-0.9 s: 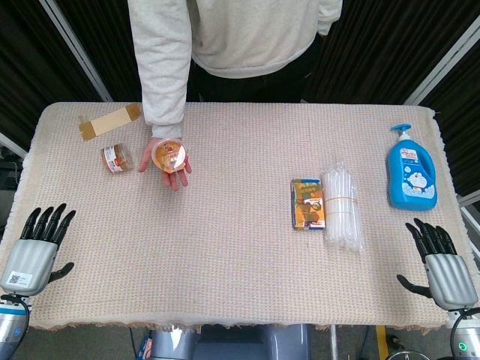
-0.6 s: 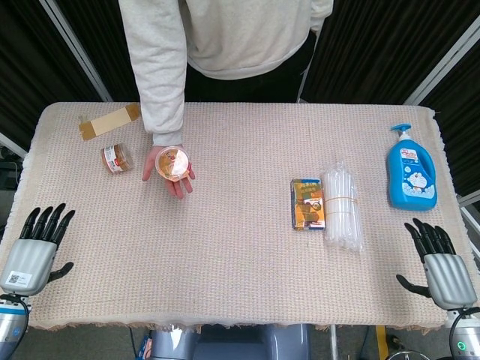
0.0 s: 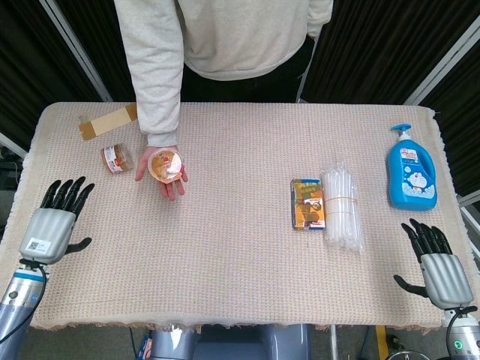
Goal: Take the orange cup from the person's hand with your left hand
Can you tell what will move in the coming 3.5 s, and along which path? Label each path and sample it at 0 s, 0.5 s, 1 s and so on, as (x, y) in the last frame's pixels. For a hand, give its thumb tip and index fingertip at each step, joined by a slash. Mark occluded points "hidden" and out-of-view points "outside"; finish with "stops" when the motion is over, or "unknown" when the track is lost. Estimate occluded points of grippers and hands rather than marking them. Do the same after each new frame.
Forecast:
orange jelly cup: (166, 165) (161, 163) (163, 162) (167, 161) (175, 160) (153, 174) (113, 230) (138, 240)
left robot hand: (90, 239)/(93, 184) (124, 202)/(137, 151) (159, 184)/(169, 138) (164, 181)/(173, 137) (170, 179)/(180, 135) (152, 194)/(161, 148) (110, 248)/(121, 208) (133, 262)/(145, 215)
right robot hand: (395, 276)/(402, 224) (397, 277)/(406, 225) (398, 278)/(407, 225) (400, 278)/(410, 225) stops

